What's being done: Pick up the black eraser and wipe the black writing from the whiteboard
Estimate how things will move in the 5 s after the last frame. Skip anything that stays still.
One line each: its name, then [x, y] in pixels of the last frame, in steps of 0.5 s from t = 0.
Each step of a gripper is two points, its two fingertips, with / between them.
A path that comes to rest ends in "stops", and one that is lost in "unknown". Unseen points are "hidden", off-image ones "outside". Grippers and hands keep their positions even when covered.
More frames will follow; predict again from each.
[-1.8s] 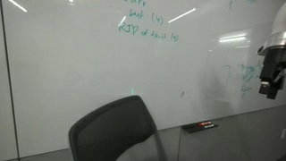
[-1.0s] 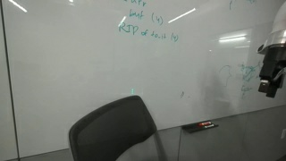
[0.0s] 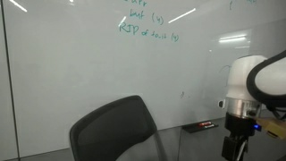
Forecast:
black eraser: hidden hidden hidden hidden hidden hidden hidden hidden [183, 142] [185, 127] [186, 107]
gripper: outside outside outside outside outside outside outside outside [178, 157]/outside [188, 123]/[181, 125] [187, 106]/[180, 106]

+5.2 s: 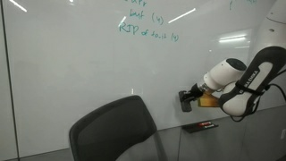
black eraser: [185, 102] [183, 110] [180, 113] [181, 106] [181, 103] [181, 102] [182, 101] [184, 100] [185, 99] [187, 99] [188, 108]
gripper: [187, 101]/[181, 101] [186, 111]/[179, 111] [183, 113]/[175, 113] [184, 106]/[177, 107] [184, 102]/[177, 102] [184, 103]/[177, 102] [186, 101]/[179, 101] [186, 99]/[180, 100] [190, 97]/[183, 98] [192, 96]/[185, 97] [188, 104]/[181, 106]

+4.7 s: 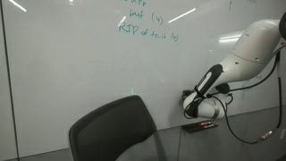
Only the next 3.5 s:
black eraser: [187, 99] [189, 117] [191, 135] [182, 158] hidden hidden hidden hidden
gripper: [190, 98]/[183, 99] [192, 108]/[186, 110] [194, 130]/[188, 134] [188, 159]/outside outside outside outside outside

